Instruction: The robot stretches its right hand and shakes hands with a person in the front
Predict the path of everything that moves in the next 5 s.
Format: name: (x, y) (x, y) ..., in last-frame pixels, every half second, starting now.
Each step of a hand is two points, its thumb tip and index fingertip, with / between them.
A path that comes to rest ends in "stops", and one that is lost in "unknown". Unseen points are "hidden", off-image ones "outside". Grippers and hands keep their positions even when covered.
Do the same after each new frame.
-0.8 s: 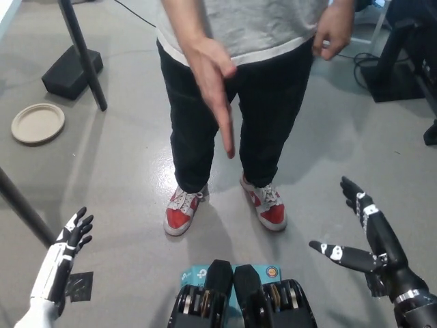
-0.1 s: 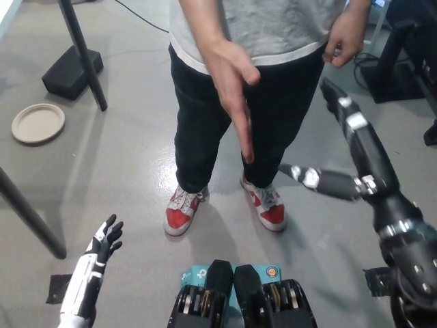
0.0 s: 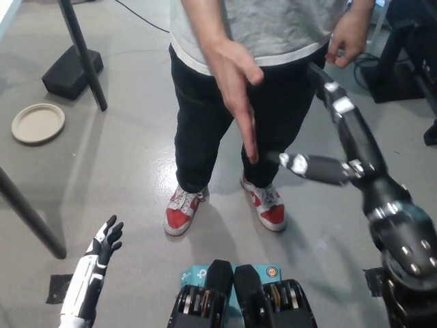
left robot hand: (107, 241)/(115, 216) (109, 242)/(113, 216) (111, 242)/(112, 215) (111, 241)/(112, 213) (111, 241)/(112, 213) (111, 239)/(113, 210) (111, 237)/(112, 208) (111, 235)/(112, 208) (112, 235)/(112, 207) (112, 231)/(113, 203) (113, 227)/(114, 199)
right robot hand: (264, 156)/(311, 64) (231, 136)/(272, 63) (206, 109)/(239, 57) (213, 58)/(241, 32) (235, 36)/(262, 13) (239, 73)/(257, 38) (239, 90)/(256, 55) (244, 56)/(269, 11) (254, 47)/(284, 8) (250, 67)/(269, 21) (235, 85)/(253, 36)
human hand on the left: (260, 80)/(255, 162) (272, 77)/(264, 144) (281, 73)/(271, 125) (292, 60)/(281, 99) (319, 41)/(311, 74) (305, 68)/(309, 88) (300, 73)/(303, 96) (332, 47)/(323, 62) (344, 38)/(338, 57) (317, 43)/(324, 68) (299, 54)/(310, 81)
human hand on the right: (329, 61)/(339, 65) (328, 60)/(338, 64) (327, 60)/(336, 64) (322, 60)/(331, 65) (322, 58)/(331, 62) (319, 59)/(327, 64) (325, 55)/(334, 58) (324, 52)/(333, 55) (326, 50)/(334, 54) (324, 51)/(332, 55) (325, 47)/(334, 51)

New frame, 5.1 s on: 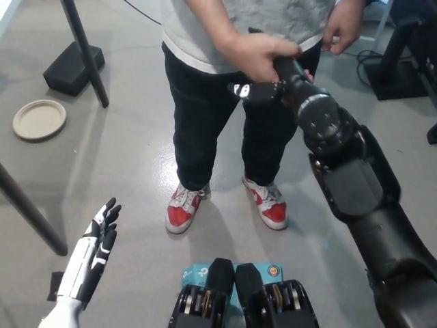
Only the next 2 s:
left robot hand: (113, 227)/(114, 198) (111, 229)/(112, 199) (111, 229)/(112, 200) (110, 240)/(109, 213) (108, 244)/(108, 218)
right robot hand: (229, 87)/(251, 29) (287, 123)/(331, 40) (336, 211)/(376, 150) (333, 241)/(371, 187) (327, 246)/(364, 190)
human hand on the left: (300, 51)/(311, 78) (371, 41)/(356, 106) (215, 75)/(199, 102) outside outside
human hand on the right: (325, 49)/(335, 53) (338, 42)/(345, 48) (314, 56)/(323, 60) (280, 54)/(289, 61) (263, 46)/(274, 55)

